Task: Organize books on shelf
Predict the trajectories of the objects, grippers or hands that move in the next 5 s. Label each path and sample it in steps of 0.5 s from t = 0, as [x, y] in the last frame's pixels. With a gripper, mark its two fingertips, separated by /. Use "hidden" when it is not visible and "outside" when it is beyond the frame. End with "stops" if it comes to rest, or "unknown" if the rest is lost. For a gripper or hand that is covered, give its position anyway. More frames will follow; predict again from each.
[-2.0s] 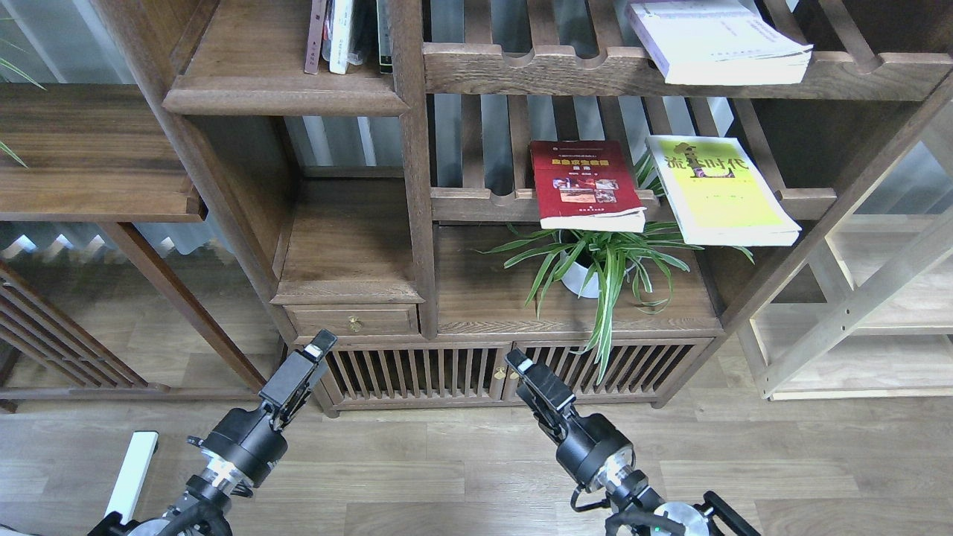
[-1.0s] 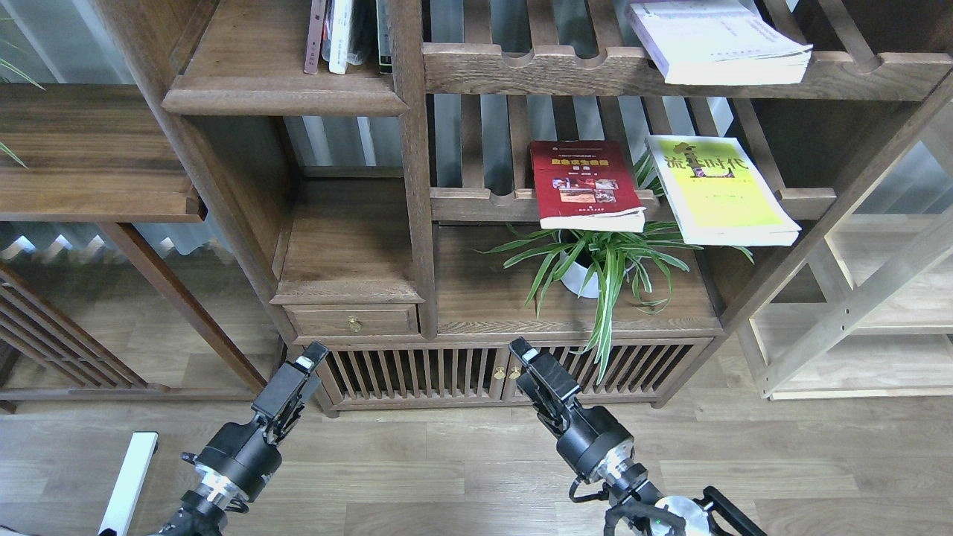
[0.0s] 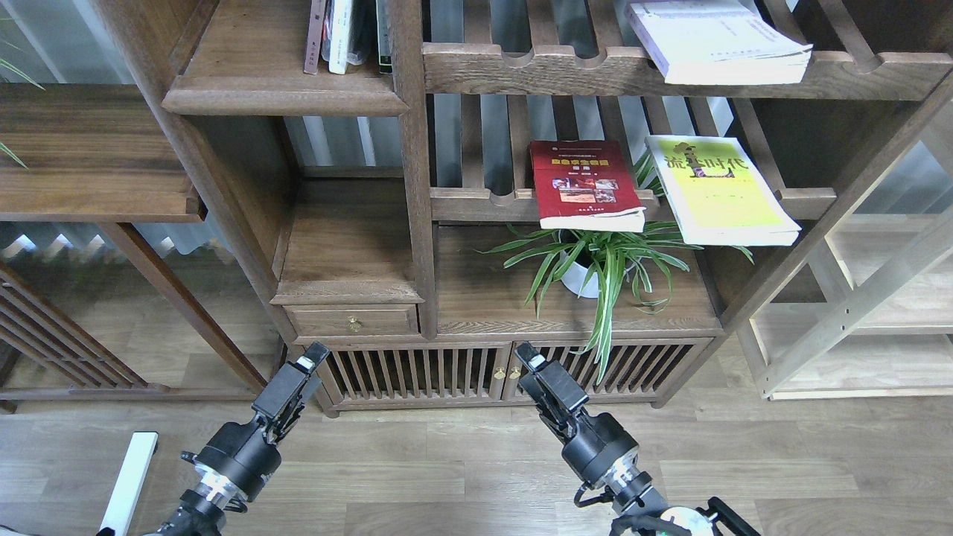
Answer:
robot's left gripper: [301, 345]/[356, 384] [298, 341]/[354, 379] [302, 346]/[357, 385] [311, 339]/[366, 377] [319, 337]/[376, 372] [305, 338]/[362, 371] [288, 335]/[347, 366] [283, 333]/[342, 363] [281, 334]/[339, 364] [276, 334]/[335, 364] [272, 334]/[331, 363]
robot's right gripper: [548, 347]/[497, 383] [551, 348]/[500, 385] [547, 362]/[498, 399] [562, 341]/[511, 375] [604, 321]/[550, 346] [650, 311]/[594, 327] [680, 265]/[621, 274] [702, 264]/[642, 270] [717, 255]/[657, 257] [738, 243]/[677, 244] [747, 243]/[686, 245]

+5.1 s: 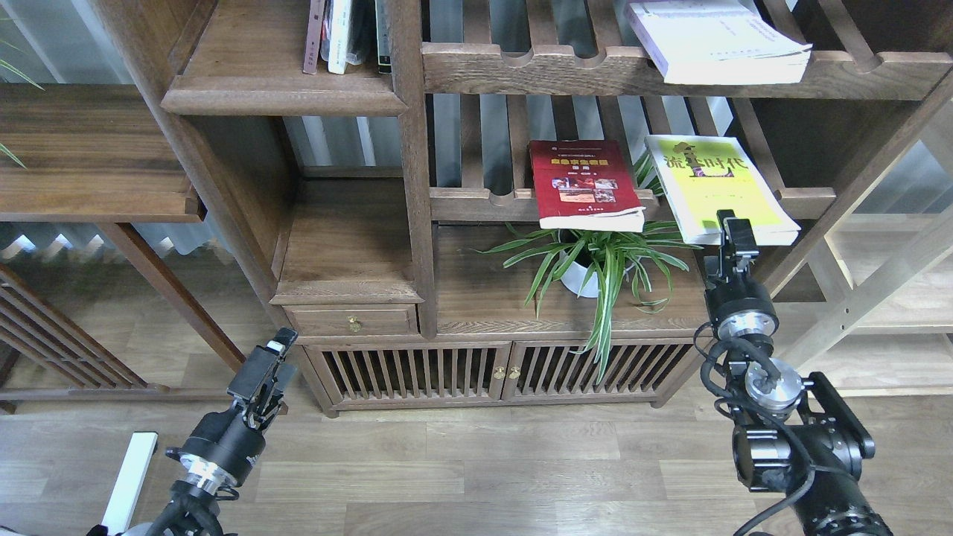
yellow-green book: [721, 189] [721, 189] [721, 189] [720, 189] [718, 188] [710, 190] [711, 212] [715, 243] [708, 287] [666, 339] [622, 386]
robot's left gripper: [272, 335]/[331, 364] [268, 341]/[327, 370] [266, 341]/[326, 369] [266, 343]/[326, 371] [266, 344]/[325, 372] [264, 345]/[324, 372] [268, 347]/[327, 375] [272, 353]/[330, 381] [274, 354]/[332, 383] [279, 375]/[336, 404] [287, 409]/[340, 443]
robot's right gripper: [746, 241]/[685, 242] [736, 234]/[686, 236] [735, 232]/[705, 232] [741, 229]/[725, 229] [730, 229]/[720, 229] [718, 233]/[715, 233] [721, 268]/[718, 268] [722, 307]/[719, 307] [728, 358]/[726, 358] [703, 395]/[702, 395] [640, 414]/[639, 414]

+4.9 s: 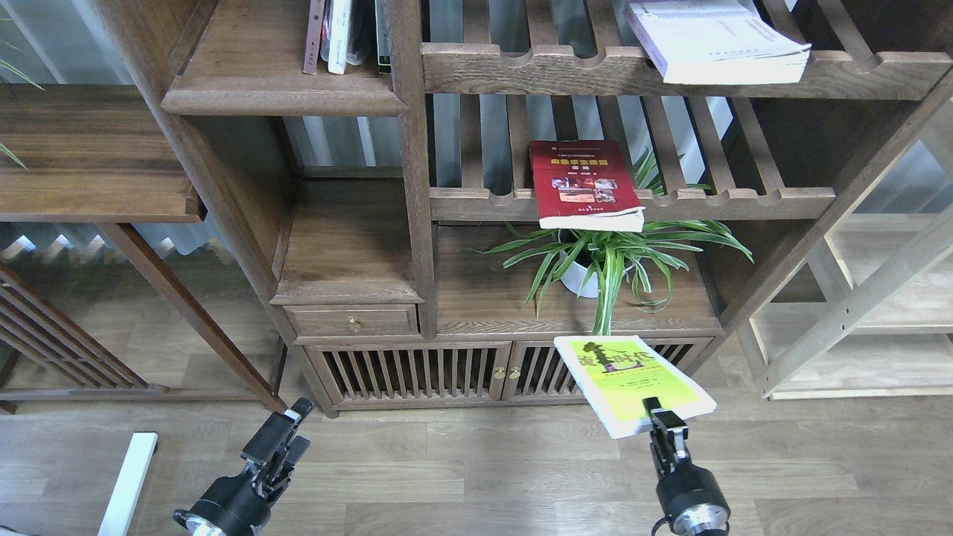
yellow-green book: [631, 383] [566, 387] [498, 386] [451, 398] [425, 403] [413, 405] [408, 411] stops
robot's left gripper: [290, 407]/[343, 440] [286, 398]/[338, 431] [290, 392]/[343, 422] [306, 394]/[356, 429] [328, 400]/[376, 437] [339, 398]/[383, 432] [373, 414]/[403, 439] [388, 416]/[410, 435] [399, 415]/[410, 424] stops
robot's right gripper: [647, 410]/[646, 410] [589, 404]/[588, 404] [535, 400]/[533, 401] [482, 411]/[481, 412] [464, 420]/[463, 421] [458, 419]/[456, 420] [453, 424]/[452, 426] [453, 425]/[451, 426] [454, 428]/[452, 430] stops

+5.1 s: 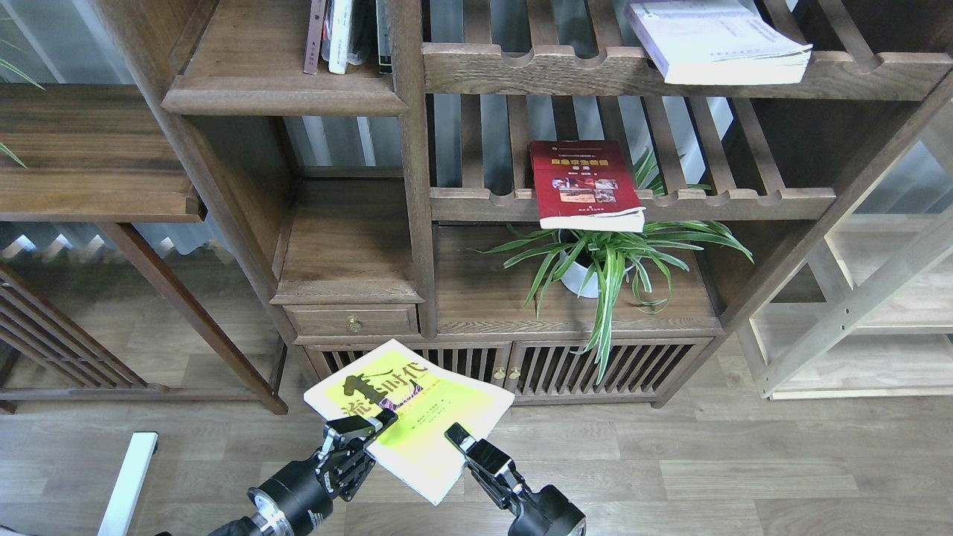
yellow-green book: [408, 417] [399, 419] [376, 425] [344, 434] [307, 434] [271, 426] [239, 374] [212, 358] [231, 381] [222, 391] [155, 358]
robot's left gripper: [401, 421]/[403, 423] [395, 421]/[396, 423] [372, 428]/[373, 429] [338, 436]/[339, 437] [302, 434]/[303, 435] [262, 457]/[263, 457] [248, 369]/[248, 369] [225, 370]/[225, 370] [239, 384]/[239, 384] [228, 398]/[228, 398] [149, 372]/[149, 372]
robot's right gripper: [460, 424]/[446, 437] [474, 418]/[432, 462] [533, 382]/[483, 421] [584, 352]/[531, 380] [588, 360]/[534, 386] [576, 367]/[523, 396] [578, 370]/[525, 399] [582, 371]/[529, 399] stops

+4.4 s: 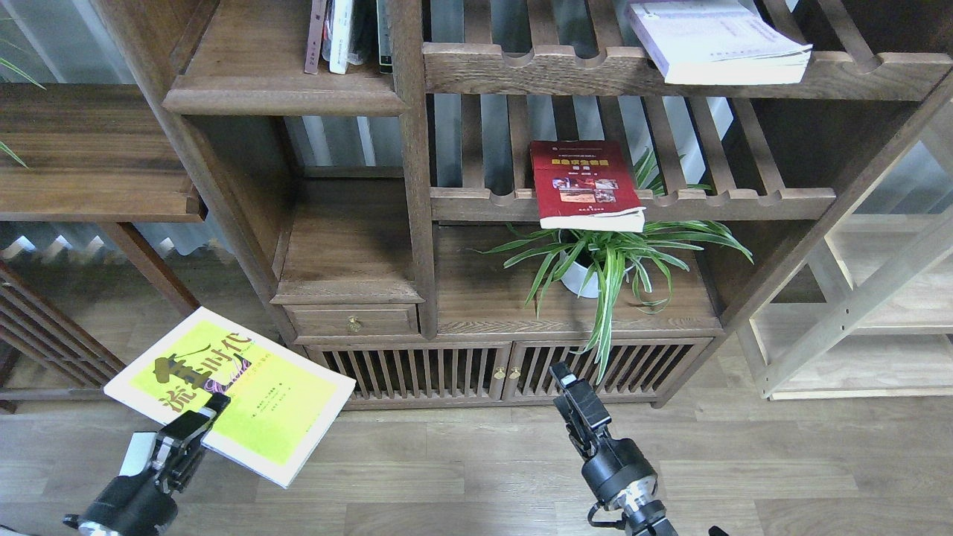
yellow-green book: [229, 395] [162, 361] [96, 328] [46, 280] [6, 225] [18, 144] [63, 115] [66, 84] [79, 53] [99, 29] [115, 3]
robot's left gripper: [235, 400]/[235, 400] [154, 375]/[154, 375] [97, 346]/[97, 346] [42, 305]/[42, 305] outside outside [39, 117]/[39, 117] [41, 92]/[41, 92] [79, 45]/[79, 46] [84, 34]/[84, 35] outside
robot's right gripper: [585, 370]/[532, 398] [584, 366]/[532, 394] [585, 369]/[533, 397] [584, 365]/[532, 393] [584, 365]/[532, 393] [585, 358]/[532, 386] [585, 354]/[533, 381] [586, 351]/[533, 379] [588, 349]/[536, 376] stops

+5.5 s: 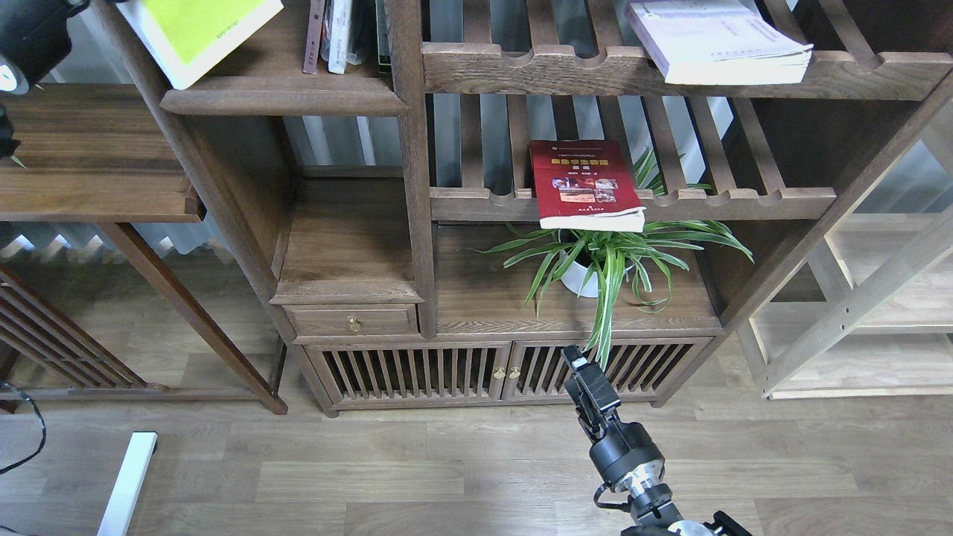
yellow-green book: [146, 0] [154, 0] [161, 0] [186, 0] [225, 0] [245, 0] [262, 0] [264, 0] [270, 0] [272, 0] [280, 0]
robot's right gripper: [596, 355]/[543, 380] [604, 363]/[550, 387] [605, 371]/[551, 394] [605, 376]/[550, 399] [608, 377]/[554, 399] [613, 376]/[558, 397] [613, 379]/[558, 400] stops

